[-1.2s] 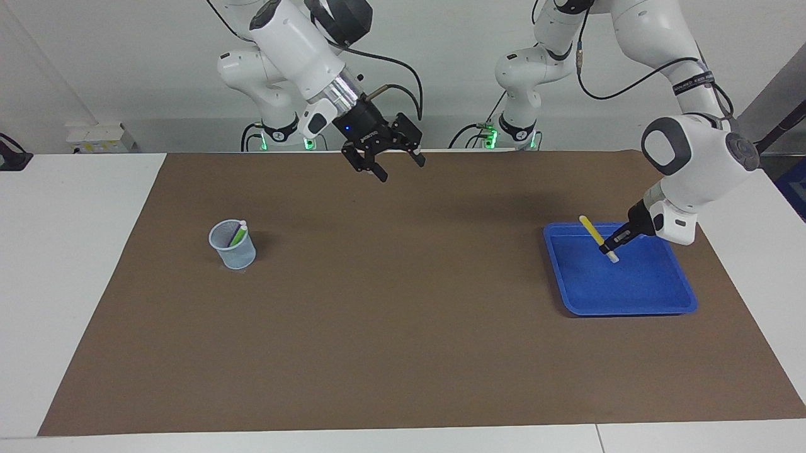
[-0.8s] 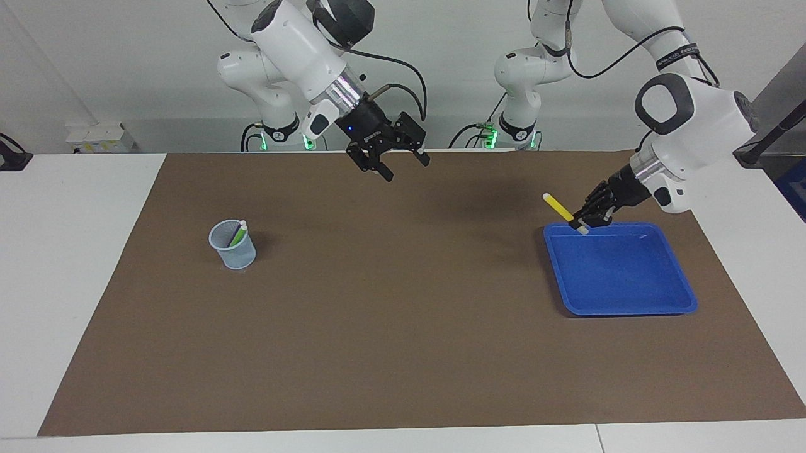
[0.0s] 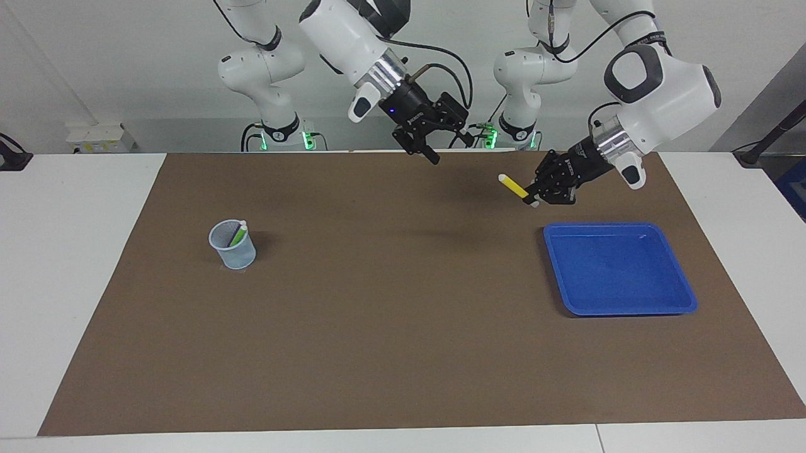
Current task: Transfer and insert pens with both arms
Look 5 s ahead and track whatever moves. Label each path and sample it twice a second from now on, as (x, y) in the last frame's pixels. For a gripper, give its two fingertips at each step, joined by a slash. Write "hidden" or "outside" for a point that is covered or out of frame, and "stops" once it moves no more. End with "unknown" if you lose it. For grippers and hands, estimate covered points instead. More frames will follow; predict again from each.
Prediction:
yellow pen: (519, 191) (508, 173) (500, 168) (499, 167) (499, 166) (499, 166) (499, 166) (496, 167) (471, 176) (388, 187) (286, 206)
robot's left gripper: (527, 202)/(525, 197) (517, 184)/(515, 178) (508, 178)/(506, 173) (507, 177)/(506, 171) (507, 176)/(506, 171) (507, 176)/(505, 171) (507, 176)/(506, 171) (506, 178)/(503, 167) (508, 180)/(502, 160) (521, 182)/(527, 169) (567, 177)/(583, 172)
robot's right gripper: (437, 162)/(469, 146) (471, 177)/(502, 160) (487, 174)/(517, 157) (492, 176)/(513, 165) (496, 174)/(513, 165) (497, 174)/(511, 167) (500, 173)/(507, 170) (498, 174)/(505, 171) (476, 183)/(483, 180) (389, 193)/(396, 189) (281, 216)/(288, 211)

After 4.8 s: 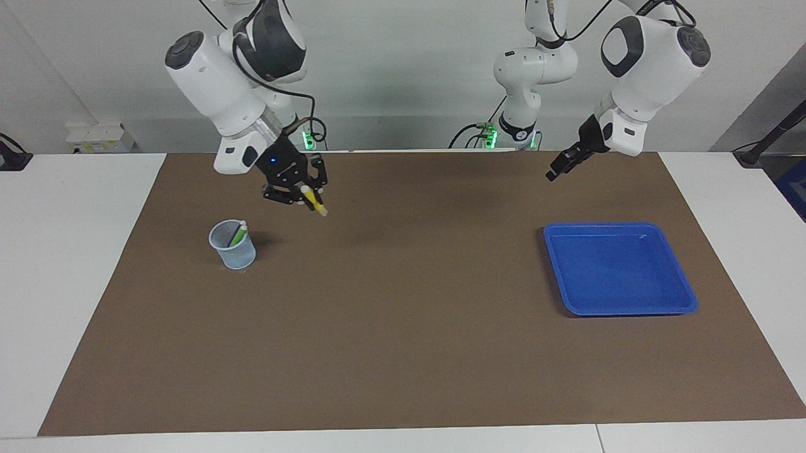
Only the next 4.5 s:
yellow pen: (314, 200) (227, 218) (226, 229) (230, 243) (233, 251) stops
robot's left gripper: (550, 178)/(564, 171) (588, 173)/(613, 167) (596, 170)/(624, 163) (604, 167)/(634, 160) (620, 160)/(656, 153) (624, 166)/(664, 160) (616, 169)/(656, 164) stops
robot's right gripper: (315, 208)/(322, 204) (225, 226)/(233, 221) (220, 233)/(227, 228) (227, 240)/(234, 236) (205, 240)/(238, 223) (200, 199)/(241, 183) (208, 184)/(250, 167) (201, 185)/(245, 170) (203, 190)/(248, 179) (198, 186)/(243, 175)

